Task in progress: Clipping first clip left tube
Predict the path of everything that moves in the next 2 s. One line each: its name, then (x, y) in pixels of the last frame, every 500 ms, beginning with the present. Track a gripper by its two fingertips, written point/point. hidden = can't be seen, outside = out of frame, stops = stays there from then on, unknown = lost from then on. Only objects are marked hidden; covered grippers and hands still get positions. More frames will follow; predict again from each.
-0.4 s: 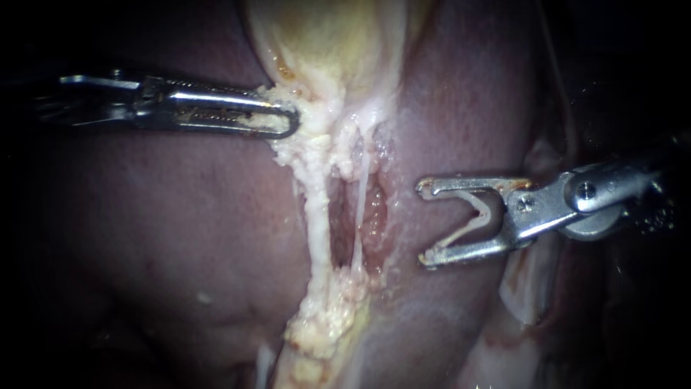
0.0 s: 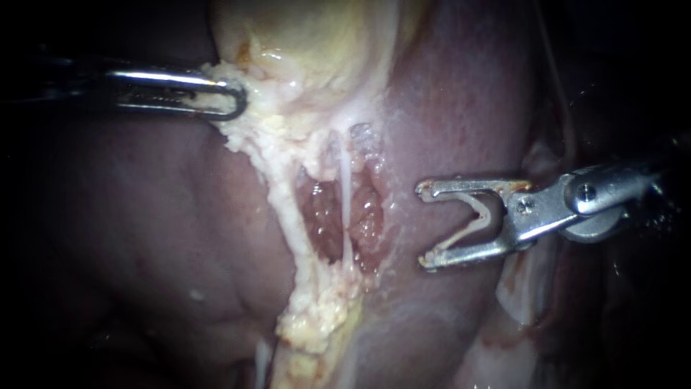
white cystic duct: (289, 219) (287, 219) (287, 219) (278, 222) (278, 230)
white surgical clip: (462, 225) (405, 239) (348, 251) (319, 276) (300, 305)
right gripper: (416, 190)/(419, 261) (361, 207)/(363, 279) (306, 224)/(310, 294) (278, 251)/(278, 321) (253, 284)/(263, 351)

